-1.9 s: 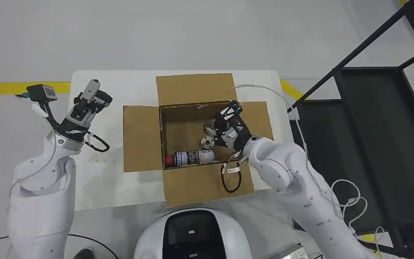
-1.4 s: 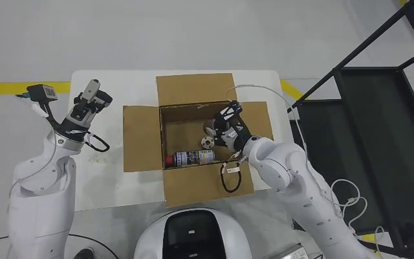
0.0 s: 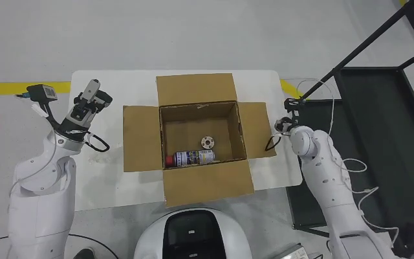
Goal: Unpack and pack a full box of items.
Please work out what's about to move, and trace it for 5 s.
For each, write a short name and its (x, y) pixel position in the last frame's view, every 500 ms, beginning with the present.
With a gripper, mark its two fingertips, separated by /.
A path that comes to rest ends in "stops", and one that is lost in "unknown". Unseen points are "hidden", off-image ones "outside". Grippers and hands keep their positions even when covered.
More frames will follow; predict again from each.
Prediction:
robot's right gripper: (275, 120)/(287, 122) (268, 122)/(283, 124) (268, 111)/(299, 118) (249, 107)/(283, 99) (223, 129)/(252, 108) (208, 140)/(235, 114) (191, 146)/(221, 131) (191, 143)/(222, 132) (186, 145)/(217, 140) (188, 144)/(218, 139) (191, 144)/(218, 140)

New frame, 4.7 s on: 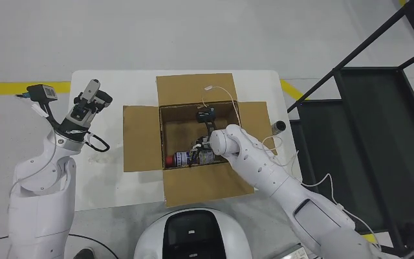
round metal flange with holes: hidden hidden hidden hidden (220, 133) (240, 127) (260, 121) (281, 136) (280, 145) (277, 147) (276, 148)
robot's right gripper: (189, 144)/(218, 140) (194, 144)/(216, 141) (197, 141)/(208, 139) (193, 140)/(204, 137) (204, 137)/(215, 134) (204, 137)/(215, 134) (248, 120)/(260, 121) (274, 131)/(285, 135) (270, 143)/(280, 147) (269, 141)/(279, 145) (265, 137)/(286, 148)

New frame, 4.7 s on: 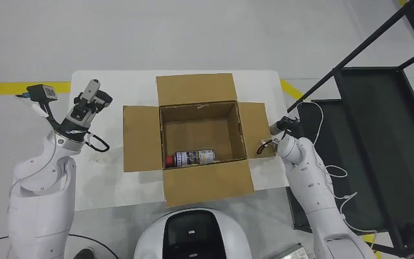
robot's right gripper: (268, 141)/(278, 146) (266, 135)/(293, 150) (271, 119)/(297, 135) (225, 129)/(257, 123) (215, 134)/(246, 122) (197, 153)/(217, 123) (197, 153)/(212, 121) (196, 154)/(204, 118) (195, 160)/(196, 126) (200, 167)/(199, 135) (202, 169)/(201, 140)

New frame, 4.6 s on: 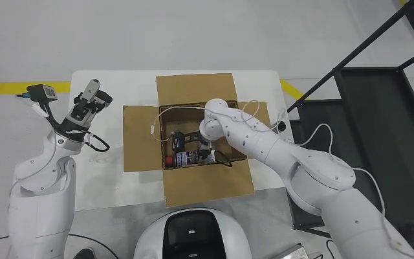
spray can with red cap: (190, 158) (195, 152) (199, 146) (201, 148) (202, 157) (202, 159) (202, 156) (201, 151) (195, 140) (200, 139) (203, 139)
robot's right gripper: (201, 167)/(200, 136) (202, 168)/(201, 141) (206, 154)/(207, 140) (215, 156)/(215, 141) (207, 169)/(207, 138) (200, 172)/(203, 141) (200, 170)/(202, 143) (198, 160)/(198, 147) (191, 151)/(190, 135) (202, 154)/(203, 134) (202, 154)/(203, 134)

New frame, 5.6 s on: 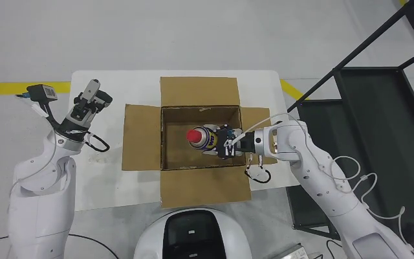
spray can with red cap: (204, 139) (204, 139) (204, 139) (230, 138) (265, 139) (268, 140) (279, 144) (291, 148) (294, 147) (300, 150) (303, 155)
robot's right gripper: (202, 154)/(203, 134) (202, 154)/(203, 134) (202, 154)/(203, 134) (228, 154)/(230, 132) (255, 153)/(261, 132) (255, 153)/(261, 132) (269, 155)/(275, 135) (282, 156)/(290, 140) (282, 156)/(290, 140) (302, 152)/(312, 140) (293, 159)/(304, 151)

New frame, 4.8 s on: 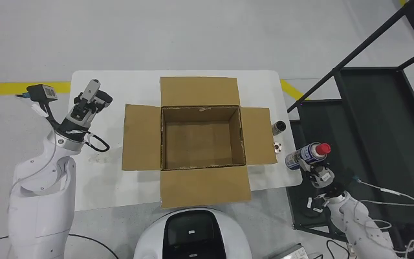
spray can with red cap: (307, 155) (297, 155) (295, 156) (294, 158) (293, 159) (293, 159) (294, 157) (302, 153) (307, 149) (298, 141) (289, 134)
robot's right gripper: (298, 158)/(309, 149) (289, 155)/(301, 149) (286, 154)/(297, 149) (281, 162)/(305, 150) (284, 174)/(308, 161) (284, 166)/(306, 156) (282, 160)/(298, 152) (283, 159)/(293, 152) (296, 150)/(308, 140) (273, 134)/(286, 122) (267, 136)/(280, 122)

